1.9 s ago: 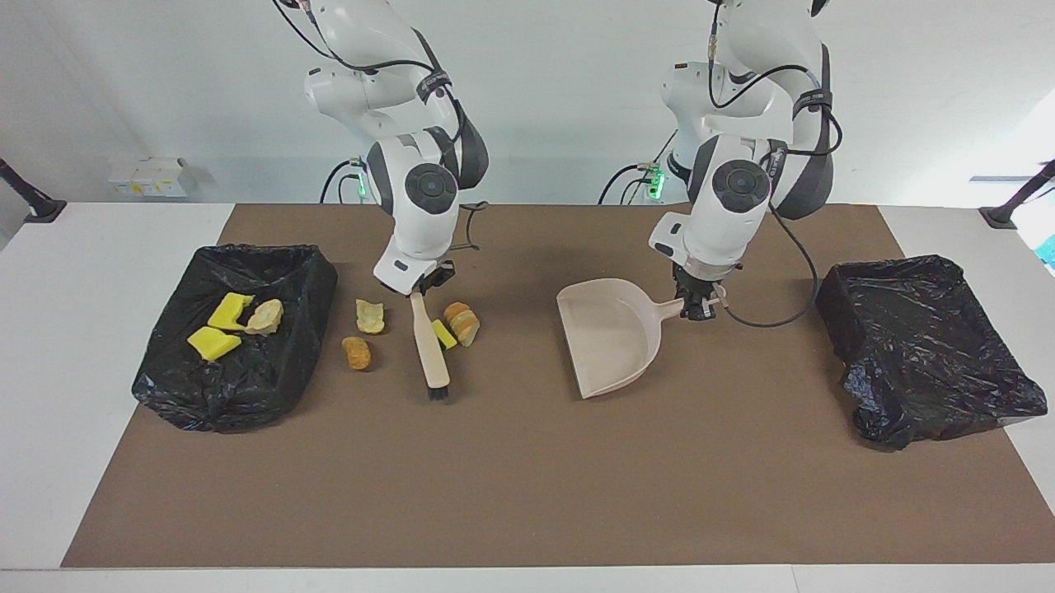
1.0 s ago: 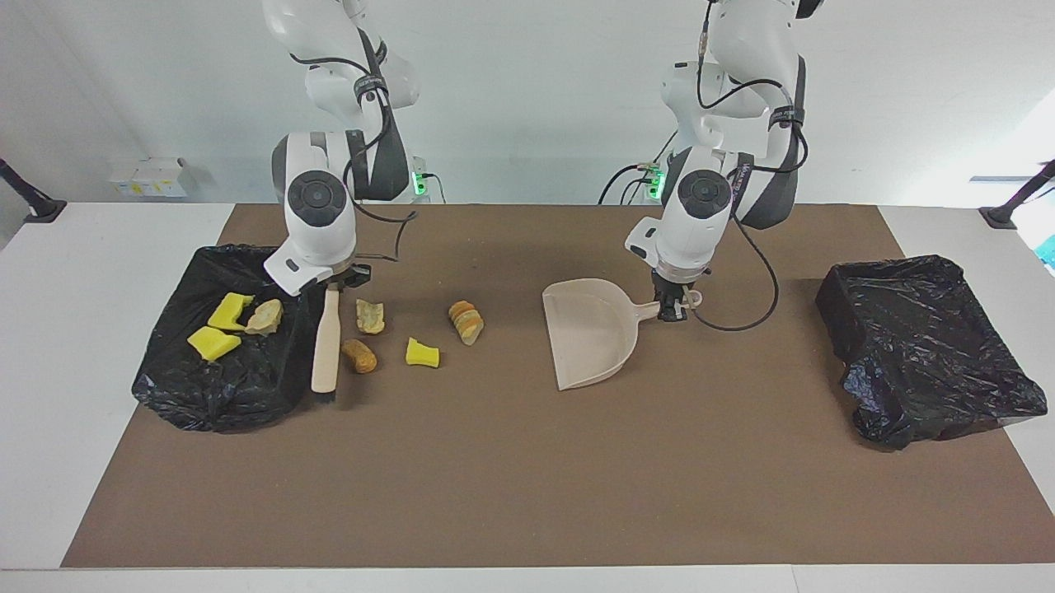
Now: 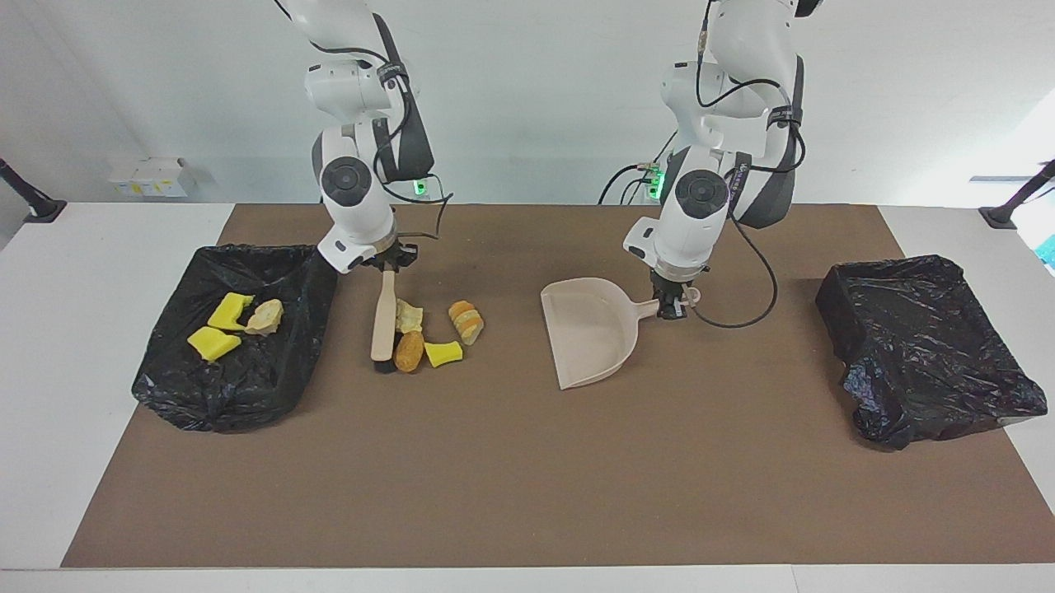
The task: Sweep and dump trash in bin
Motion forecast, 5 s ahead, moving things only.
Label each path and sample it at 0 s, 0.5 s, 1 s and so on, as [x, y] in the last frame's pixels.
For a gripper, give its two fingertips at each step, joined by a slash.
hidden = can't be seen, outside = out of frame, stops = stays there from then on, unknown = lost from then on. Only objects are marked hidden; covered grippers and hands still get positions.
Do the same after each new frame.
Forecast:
beige hand brush: [384, 321] [448, 316] [528, 311] [551, 305] [516, 295] [521, 278] [558, 257] [571, 249] stops
beige dustpan: [590, 329] [590, 329] [590, 329] [592, 329] [606, 330] [634, 333] [679, 332] [760, 323] [854, 318] [935, 317] [978, 317]
yellow and green sponge piece: [443, 352] [496, 352] [570, 355] [608, 360] [617, 363] [645, 368] [696, 366] [786, 356] [891, 349] [982, 345] [1021, 342]
golden brown nugget: [409, 351] [469, 351] [542, 355] [578, 361] [587, 361] [615, 364] [664, 363] [754, 355] [860, 353] [950, 352] [987, 351]
striped croissant: [467, 321] [496, 322] [570, 325] [612, 328] [624, 330] [652, 335] [699, 332] [783, 321] [878, 315] [959, 310] [993, 309]
pale flat pastry piece: [409, 316] [472, 314] [550, 315] [593, 318] [605, 319] [634, 323] [679, 321] [757, 312] [845, 308] [923, 307] [958, 307]
robot's left gripper: [658, 303]/[662, 315] [658, 303]/[663, 315] [659, 303]/[664, 316] [659, 303]/[664, 316] [671, 308]/[674, 321] [706, 317]/[709, 330] [754, 308]/[759, 322] [844, 296]/[853, 309] [931, 281]/[943, 294] [1011, 264]/[1027, 276] outside
robot's right gripper: [383, 269]/[395, 269] [445, 266]/[456, 266] [531, 261]/[542, 261] [563, 256]/[575, 255] [505, 241]/[518, 241] [510, 226]/[522, 226] [556, 209]/[567, 209] [562, 212]/[573, 212] [553, 210]/[584, 210] [530, 203]/[573, 204] [473, 210]/[522, 204]

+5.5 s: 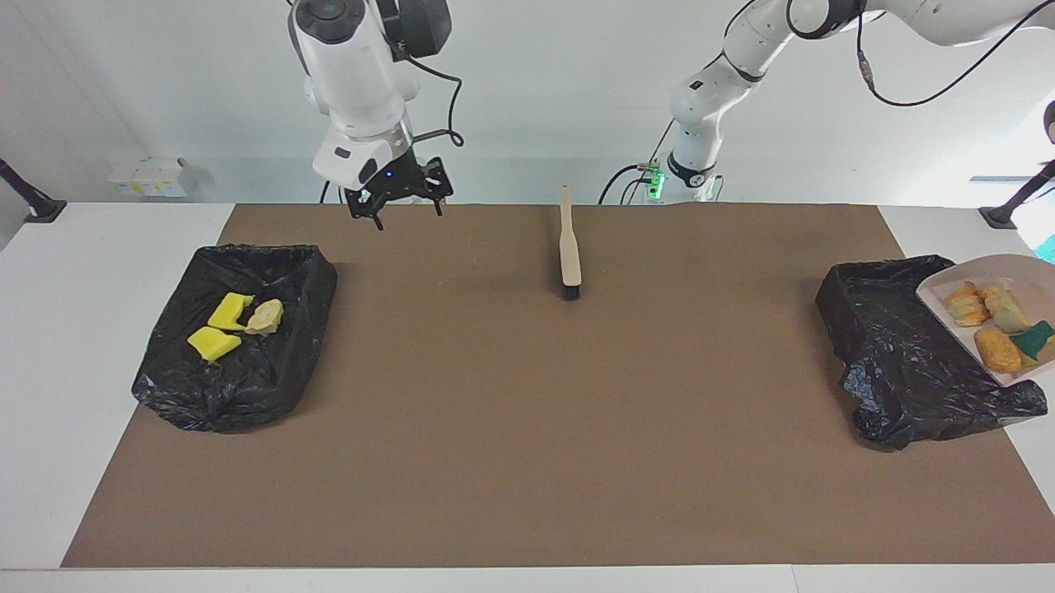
beige dustpan: [1002, 315] [1012, 322] [1018, 315] [1005, 310] [935, 336] [850, 358] [750, 365] [676, 366] [637, 381] [602, 396] [579, 396]
yellow and green sponge piece: [1032, 339] [986, 355] [968, 371] stops
golden brown nugget: [997, 349] [934, 365] stops
striped croissant: [1002, 308] [939, 321] [932, 325] [941, 323] stops
pale flat pastry piece: [968, 305] [909, 314] [900, 316] stops
robot's left gripper: outside outside outside outside [1036, 267]/[1053, 279] [918, 297]/[934, 309] [795, 292]/[811, 302] [692, 286]/[708, 292] [637, 306]/[653, 308] [590, 322]/[606, 323] [570, 324]/[585, 325]
robot's right gripper: [381, 226]/[435, 213] [296, 227]/[355, 220] [239, 220]/[301, 211] [234, 202]/[298, 196] [232, 201]/[296, 196] [227, 197]/[290, 196] [230, 186]/[292, 189] [245, 187]/[303, 188] stops

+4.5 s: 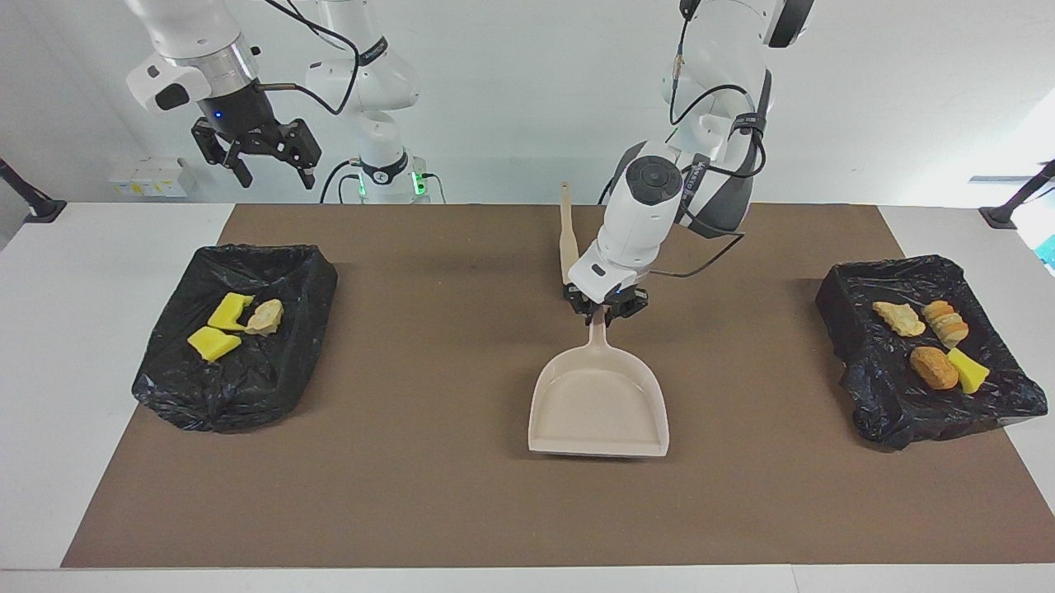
beige dustpan: [598, 397] [577, 395] stops
robot's left gripper: [589, 323]/[605, 324] [569, 324]/[584, 325] [568, 330]/[584, 330] [572, 332]/[587, 333] [572, 333]/[587, 333] [572, 333]/[587, 333] [569, 332]/[589, 333] [578, 335]/[615, 337] [665, 327]/[717, 333] [737, 257]/[794, 263] [761, 188]/[818, 191]

